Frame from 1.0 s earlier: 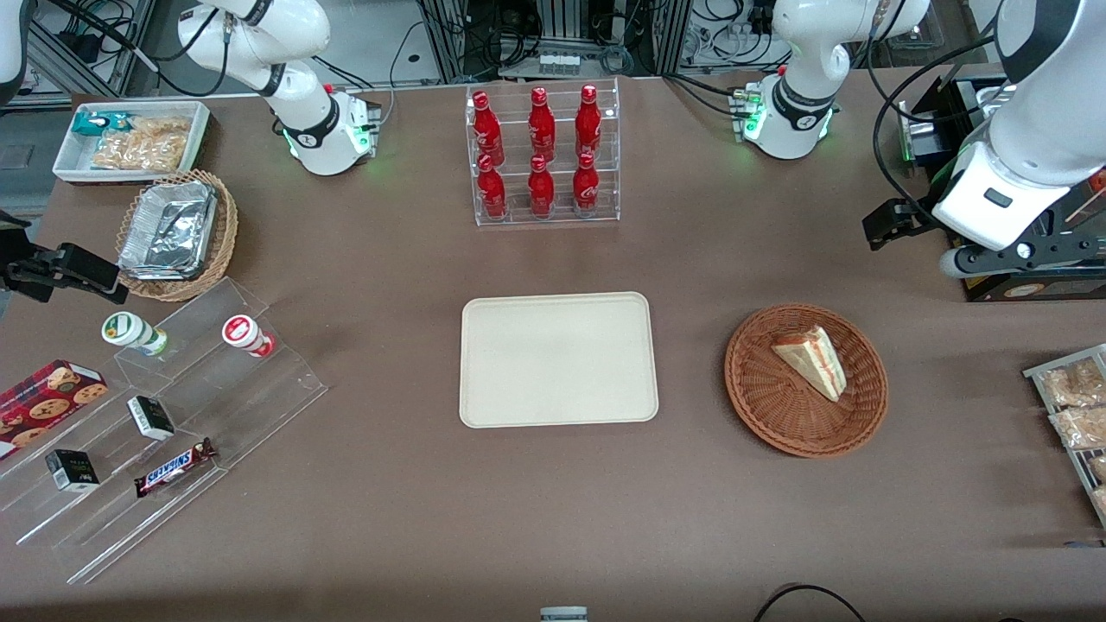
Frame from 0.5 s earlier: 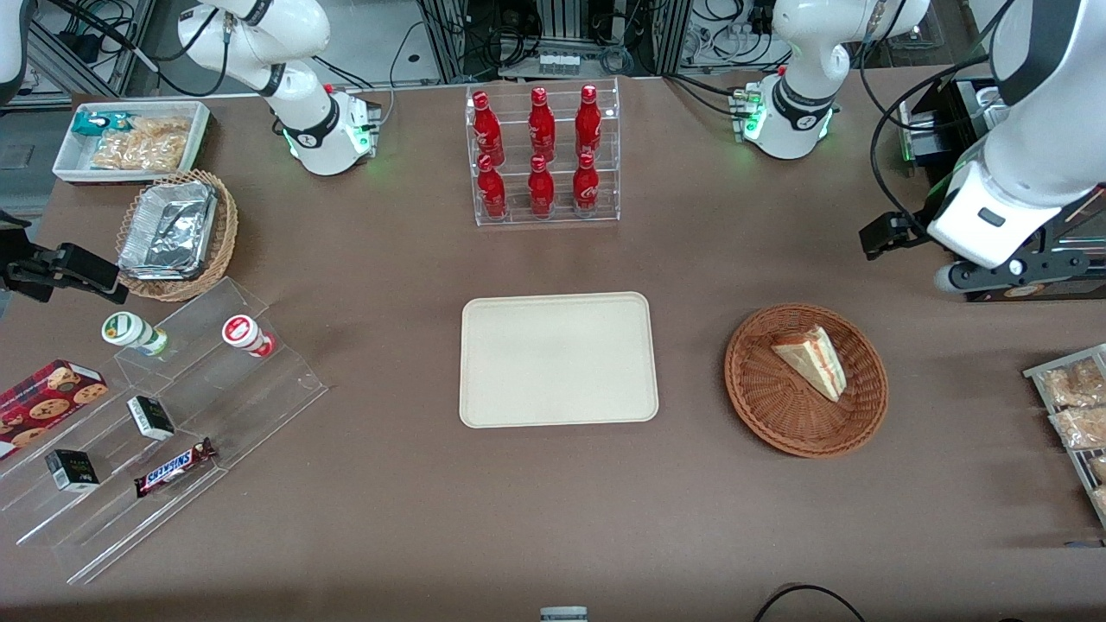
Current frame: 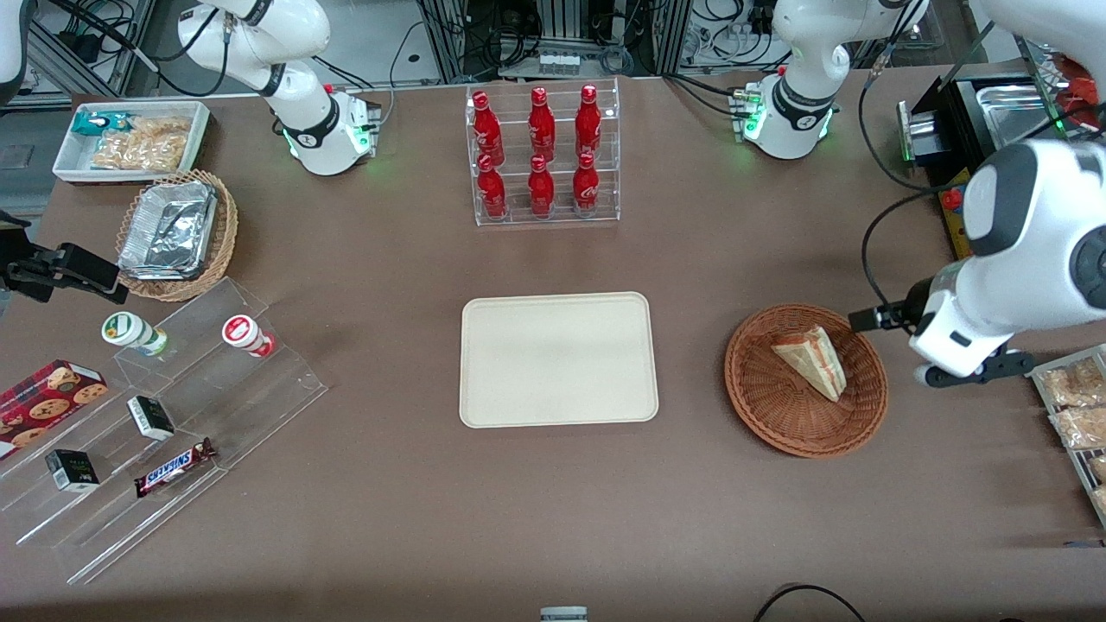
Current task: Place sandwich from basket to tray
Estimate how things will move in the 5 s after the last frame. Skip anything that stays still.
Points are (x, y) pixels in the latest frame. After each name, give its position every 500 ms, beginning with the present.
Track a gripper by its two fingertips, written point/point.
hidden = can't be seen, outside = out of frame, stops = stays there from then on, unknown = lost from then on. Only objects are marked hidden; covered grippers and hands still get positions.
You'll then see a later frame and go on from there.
triangular sandwich: (812, 359) (812, 359) (812, 359) (812, 359) (812, 359) hidden hidden hidden hidden (558, 361) hidden
gripper: (857, 324)/(915, 313) (826, 369)/(869, 345) (806, 380)/(843, 350) (797, 367)/(833, 337) (796, 366)/(817, 345) (797, 372)/(806, 365) (696, 366)/(704, 363) (594, 343)/(602, 342) (562, 349)/(572, 347) (545, 350)/(575, 344) (547, 375)/(594, 363)

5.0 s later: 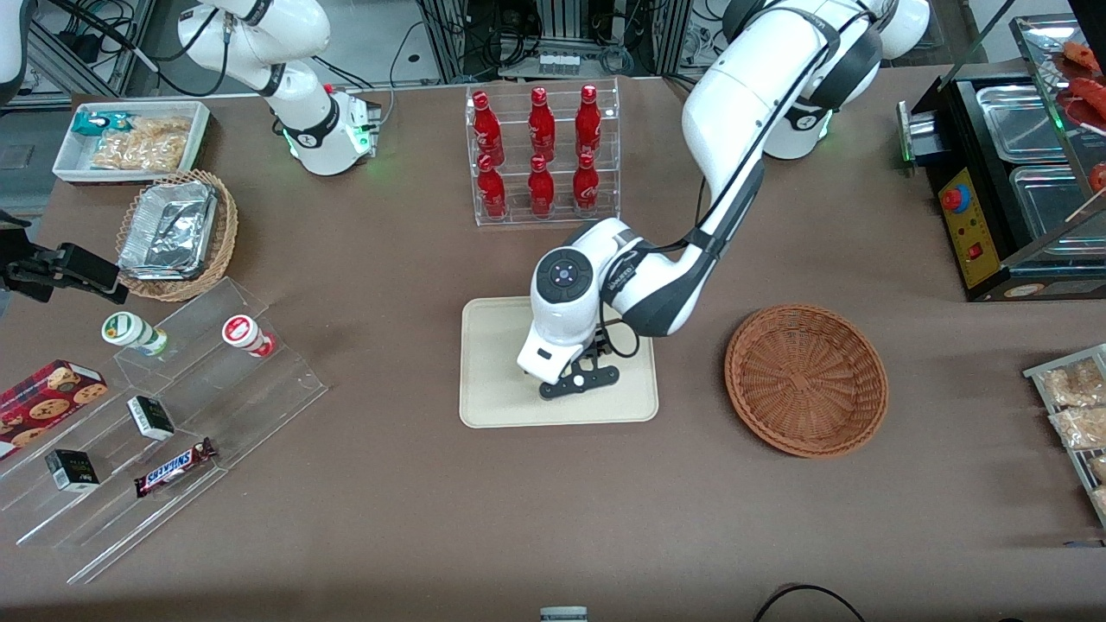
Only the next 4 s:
gripper: (545, 373)/(592, 361) (638, 391)/(689, 368) (814, 371)/(873, 357) (877, 294)/(943, 281) (881, 240)/(950, 228) (881, 249)/(950, 239) stops

